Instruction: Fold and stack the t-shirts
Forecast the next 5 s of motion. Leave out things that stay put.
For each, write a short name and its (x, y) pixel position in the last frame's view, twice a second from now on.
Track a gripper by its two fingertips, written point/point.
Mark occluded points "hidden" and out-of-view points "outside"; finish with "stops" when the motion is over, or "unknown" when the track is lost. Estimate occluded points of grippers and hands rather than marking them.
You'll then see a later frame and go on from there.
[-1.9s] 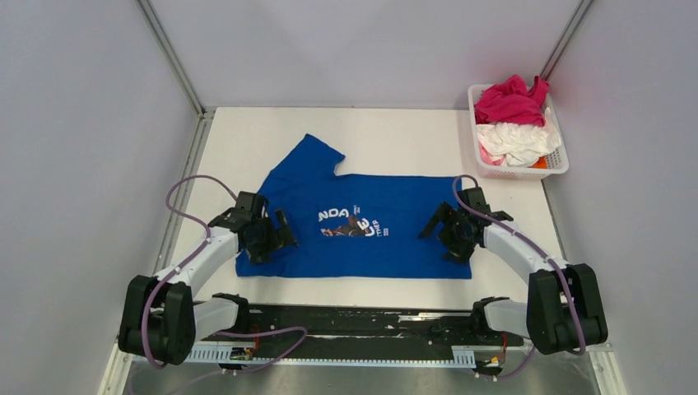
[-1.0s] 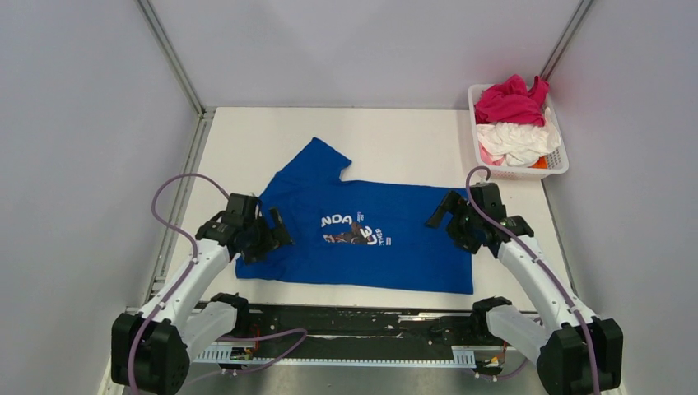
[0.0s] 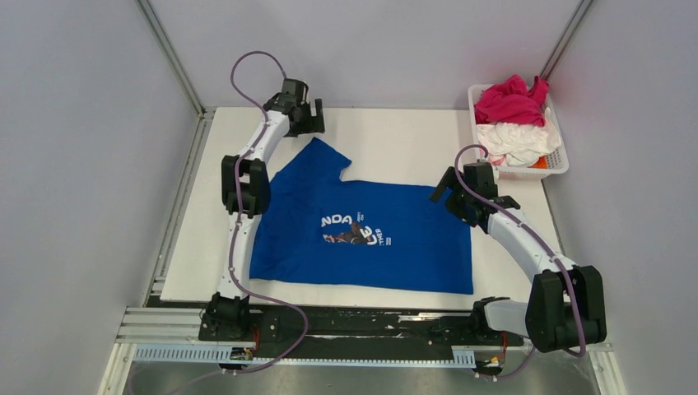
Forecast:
robot's left gripper: (299, 135)/(324, 131) (309, 138)/(332, 137) (312, 143)/(330, 143) (311, 140)/(327, 141) (314, 141)/(323, 141) (316, 141)/(316, 141) (313, 147)/(313, 147) (314, 150)/(314, 150) (313, 156)/(313, 156) (311, 160)/(311, 160) (306, 167)/(306, 167)
robot's right gripper: (431, 197)/(457, 213) (431, 198)/(457, 214) (432, 200)/(458, 216) (432, 201)/(458, 217) (432, 201)/(458, 217) (439, 194)/(466, 210) (454, 171)/(474, 182) (456, 182)/(474, 191) (457, 186)/(467, 191) (462, 191)/(462, 191) (460, 193)/(460, 193)

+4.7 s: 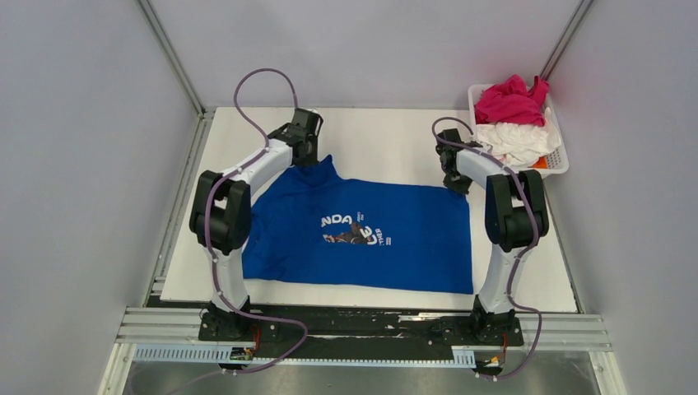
blue t-shirt: (352, 231) (355, 236) (358, 241) (359, 246) (359, 249) (358, 250) (357, 248) (360, 230) (361, 209) (360, 199) (360, 199)
robot's left gripper: (310, 162)/(310, 162) (302, 174)/(302, 174) (287, 192)/(287, 192) (278, 217)/(278, 217) (275, 247)/(275, 247) (263, 263)/(296, 258) (286, 233)/(313, 221) (307, 190)/(330, 176) (362, 129)/(376, 114) (365, 127)/(380, 116) (347, 128)/(373, 124)
robot's right gripper: (462, 193)/(462, 194) (461, 196)/(462, 196) (465, 197)/(466, 198) (468, 198)/(468, 198) (469, 214)/(470, 214) (461, 224)/(491, 241) (409, 209)/(436, 220) (391, 229)/(414, 237) (356, 267)/(376, 266) (353, 253)/(376, 251) (378, 230)/(403, 232)

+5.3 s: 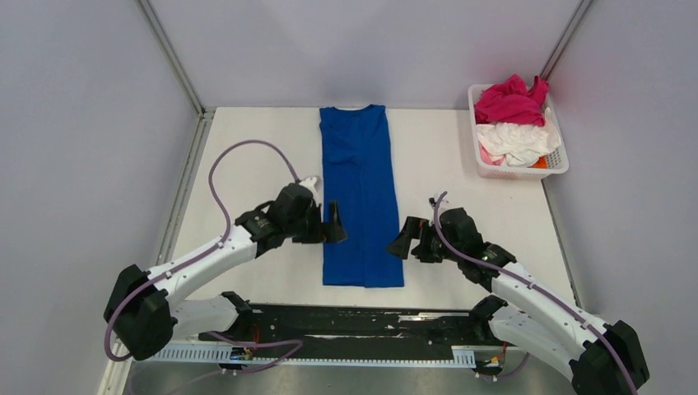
blue t-shirt: (360, 199) (360, 199) (360, 199) (360, 199) (360, 199) (360, 199) (359, 194) (358, 181) (357, 172) (357, 166) (357, 163)
robot's left gripper: (319, 234)/(346, 233) (313, 282)/(332, 279) (322, 283)/(332, 281) (329, 282)/(329, 282) (329, 282)/(329, 282) (327, 283)/(327, 283) (327, 281)/(327, 281) (334, 234)/(334, 234) (331, 185)/(331, 185) (329, 166)/(329, 166) (328, 168)/(328, 168)
robot's right gripper: (386, 250)/(410, 252) (388, 267)/(411, 273) (386, 271)/(409, 278) (386, 272)/(403, 278) (386, 275)/(398, 280) (390, 283)/(400, 286) (393, 284)/(394, 284) (386, 237)/(386, 237) (389, 191)/(389, 191) (389, 170)/(390, 170) (388, 169)/(389, 169)

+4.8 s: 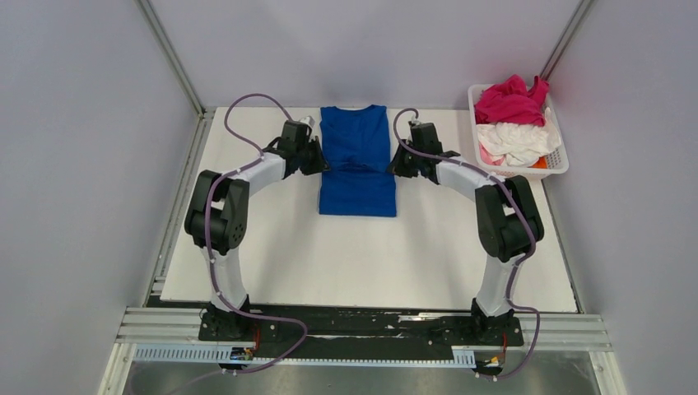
blue t-shirt: (357, 163) (357, 163) (357, 163) (357, 163) (357, 163) (357, 163) (355, 182) (349, 193) (346, 196) (346, 190) (346, 186)
robot's left gripper: (328, 167)/(328, 167) (318, 166)/(340, 158) (310, 193)/(333, 185) (313, 210)/(329, 203) (324, 210)/(324, 210) (324, 210)/(324, 210) (320, 232)/(320, 232) (315, 247)/(315, 247) (307, 198)/(307, 198) (300, 167)/(300, 167) (302, 159)/(302, 159)
robot's right gripper: (389, 170)/(389, 170) (379, 158)/(399, 165) (386, 182)/(410, 192) (385, 200)/(408, 212) (382, 203)/(404, 214) (387, 209)/(394, 213) (391, 230)/(391, 230) (389, 238)/(390, 238) (384, 193)/(385, 193) (378, 164)/(379, 164) (375, 153)/(375, 153)

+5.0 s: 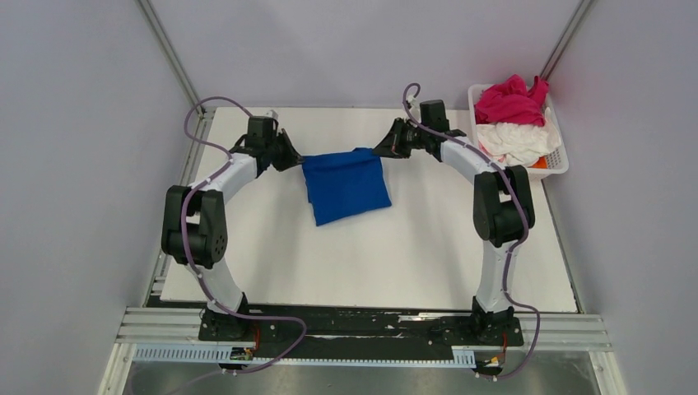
blue t-shirt: (346, 185) (341, 182) (341, 182) (341, 182) (339, 182) (338, 184) (337, 185) (337, 185) (337, 185) (336, 182) (289, 160)
robot's left gripper: (302, 160)/(302, 160) (292, 160)/(307, 150) (301, 153)/(321, 139) (310, 166)/(329, 153) (306, 166)/(326, 153) (300, 165)/(322, 154) (313, 204)/(333, 192) (299, 201)/(321, 190) (290, 189)/(306, 181) (307, 177)/(307, 177) (263, 151)/(263, 151)
robot's right gripper: (374, 152)/(375, 152) (363, 138)/(377, 146) (354, 144)/(368, 151) (343, 144)/(357, 151) (345, 150)/(361, 158) (347, 144)/(364, 149) (350, 187)/(363, 198) (363, 182)/(379, 192) (383, 176)/(404, 182) (397, 176)/(419, 184) (412, 176)/(437, 187)

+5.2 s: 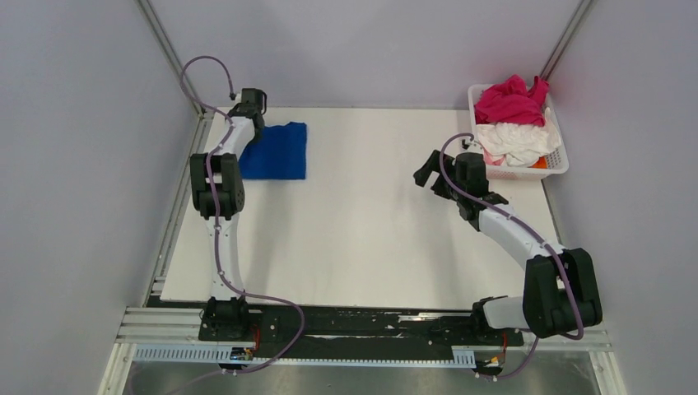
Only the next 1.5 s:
blue t-shirt: (272, 152) (246, 142) (240, 140) (240, 140)
robot's left gripper: (244, 143)/(244, 143) (217, 133)/(217, 133) (198, 129)/(224, 124) (260, 150)/(288, 142)
robot's right gripper: (416, 174)/(442, 185) (419, 178)/(445, 189) (420, 177)/(446, 188) (425, 185)/(452, 198)

